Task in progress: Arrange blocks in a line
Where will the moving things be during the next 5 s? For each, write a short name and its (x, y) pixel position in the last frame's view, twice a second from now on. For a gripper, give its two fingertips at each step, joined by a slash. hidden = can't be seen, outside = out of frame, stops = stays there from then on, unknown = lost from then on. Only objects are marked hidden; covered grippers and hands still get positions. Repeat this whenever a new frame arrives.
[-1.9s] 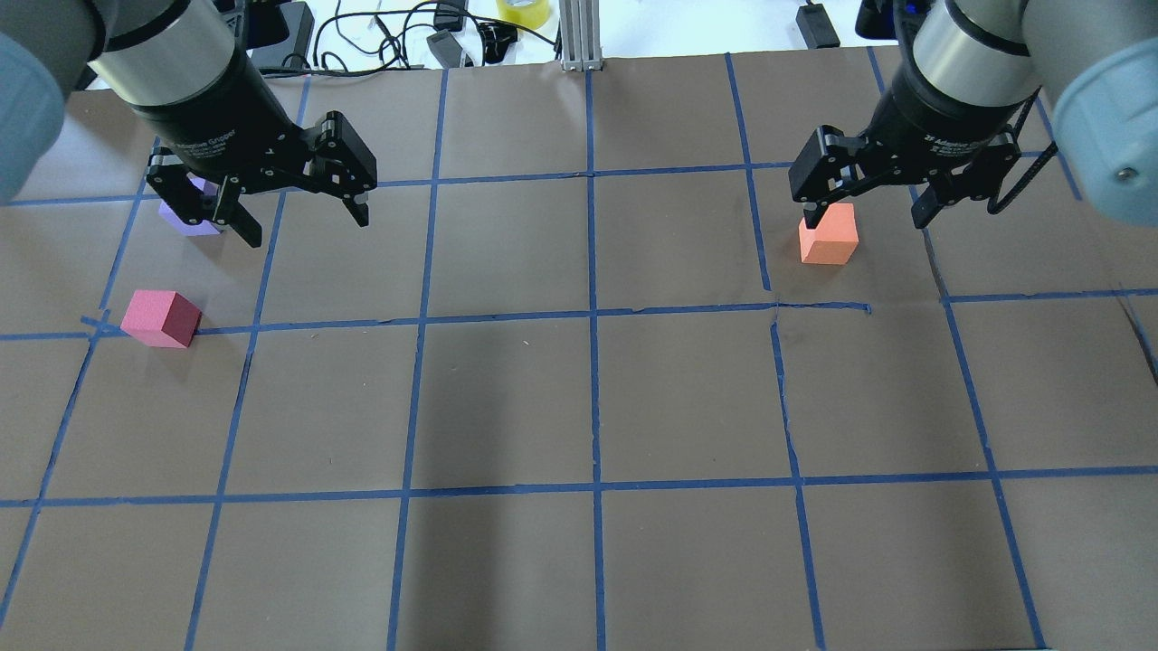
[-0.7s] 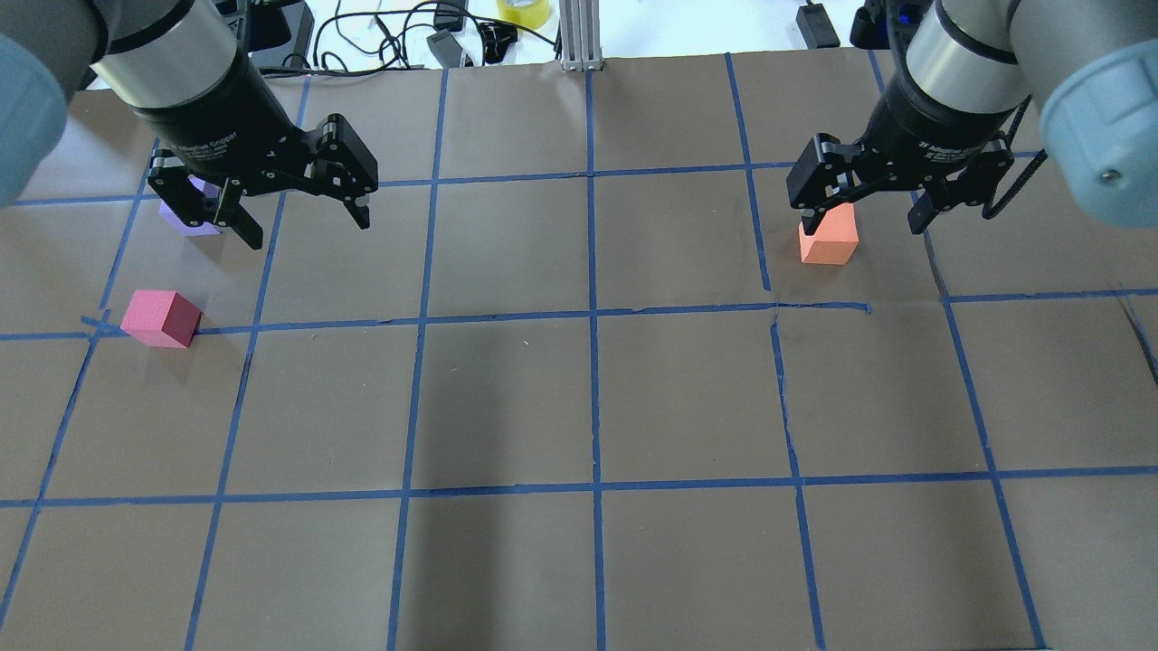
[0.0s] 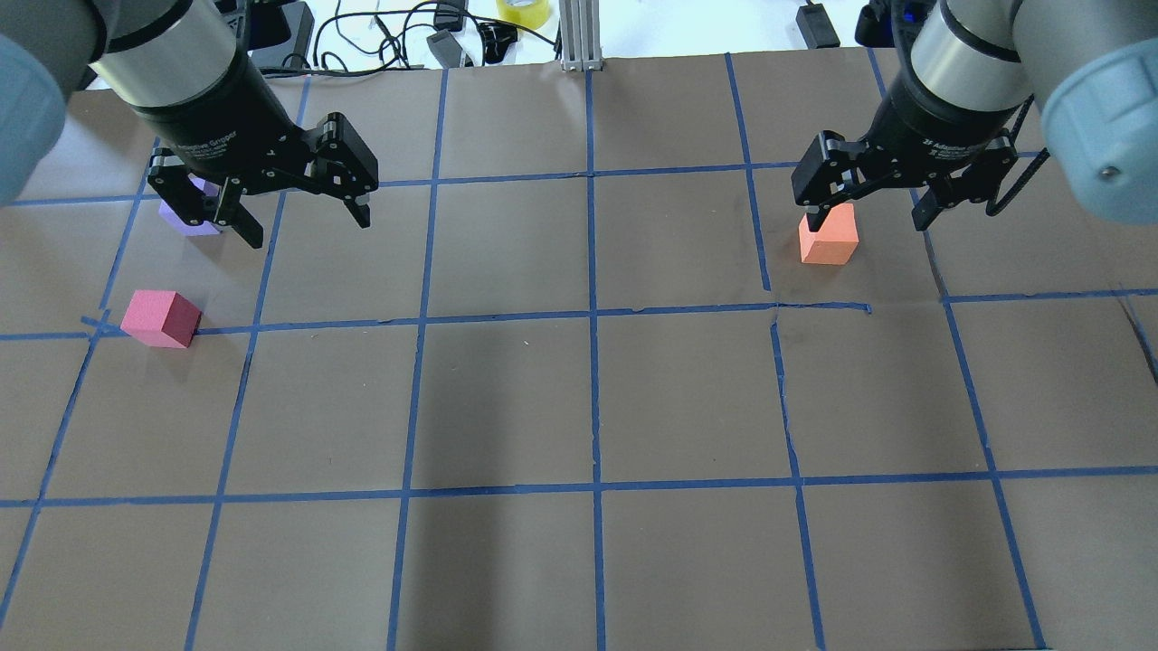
orange block: (827, 233) (827, 233) (827, 233) (827, 233) (827, 233) (824, 234) (822, 235) (813, 208) (725, 205) (637, 203) (606, 212)
robot's right gripper: (821, 219)/(918, 219) (823, 208)/(912, 209) (809, 197)/(886, 199) (804, 199)/(872, 201) (798, 214)/(862, 216) (796, 230)/(858, 230) (801, 235)/(846, 234) (803, 207)/(841, 206) (733, 192)/(770, 191) (623, 203)/(660, 200) (558, 222)/(593, 221)

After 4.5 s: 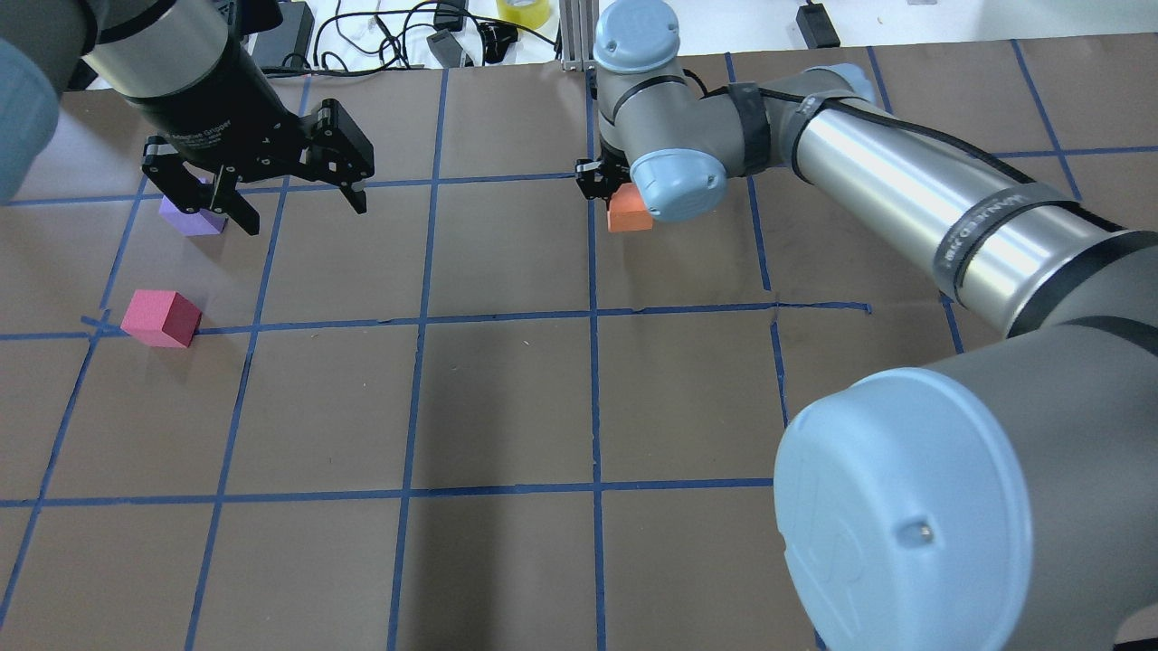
orange block: (630, 203) (604, 213) (579, 223) (566, 228) stops
robot's left gripper: (262, 226)/(359, 205) (261, 226)/(359, 205) (262, 228)/(360, 207) (262, 227)/(359, 206) (267, 227)/(364, 206) (322, 212)/(410, 194) (425, 204)/(501, 188) (492, 209)/(559, 197) (518, 220)/(579, 208) (541, 225)/(599, 213) (545, 225)/(597, 215)
robot's right gripper: (615, 205)/(652, 201) (556, 223)/(591, 222) (544, 231)/(593, 230) (536, 217)/(598, 218) (615, 180)/(685, 174) (713, 191)/(795, 189) (742, 192)/(830, 193) (757, 199)/(853, 198) (760, 212)/(858, 205) stops

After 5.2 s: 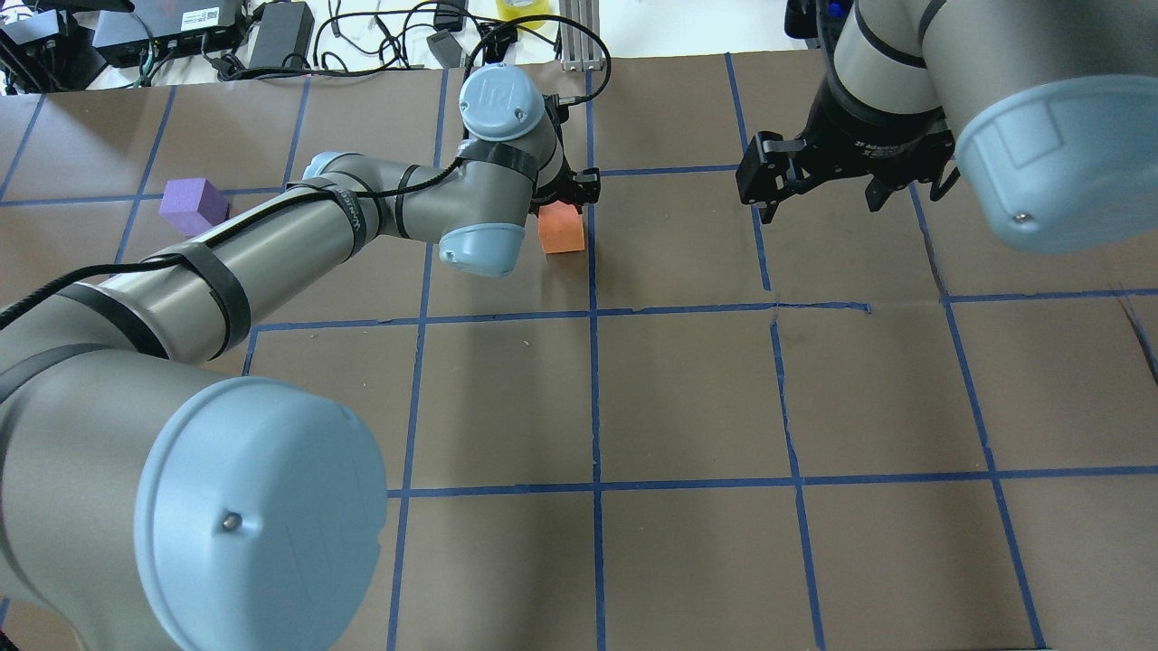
orange block: (561, 224) (450, 187) (261, 179) (191, 195) (152, 218) (151, 230) (161, 239) (172, 249) (178, 254) stops
robot's left gripper: (543, 213)/(581, 207) (441, 169)/(472, 164) (257, 162)/(290, 156) (153, 192)/(186, 186) (142, 212)/(174, 206) (145, 223)/(175, 218) (158, 231)/(187, 229) (172, 242)/(200, 240) (179, 247)/(206, 245) stops

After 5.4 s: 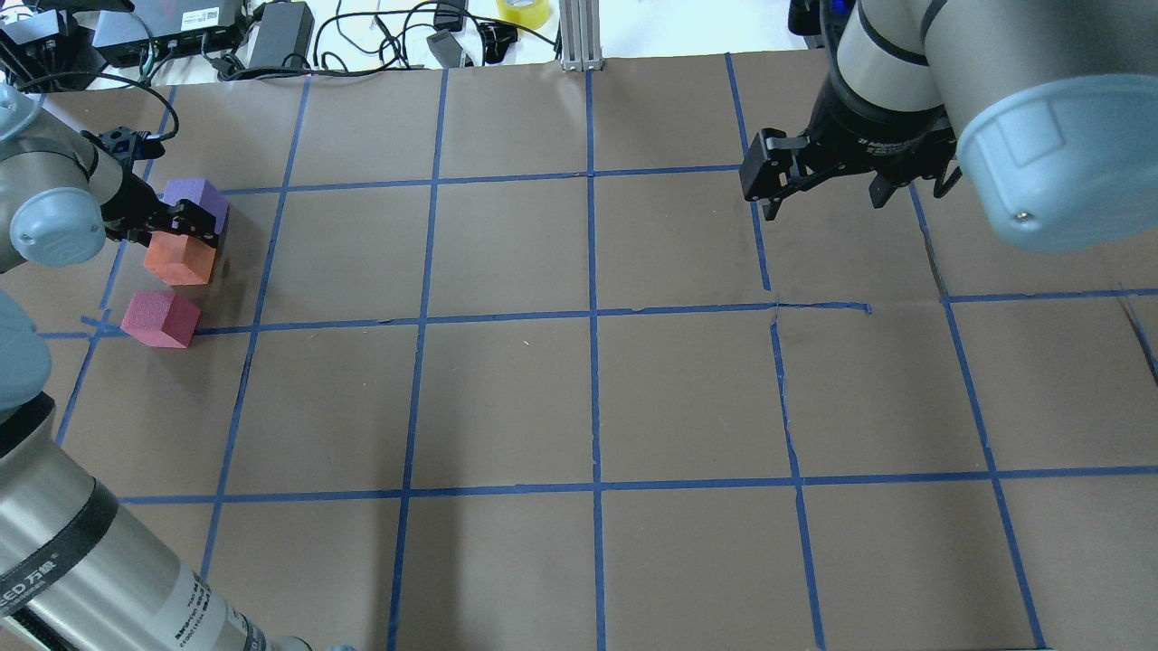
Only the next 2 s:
robot's left gripper: (166, 248)/(219, 244) (152, 234)/(208, 228) (145, 220)/(210, 209) (213, 193)/(291, 172) (232, 218)/(317, 184)

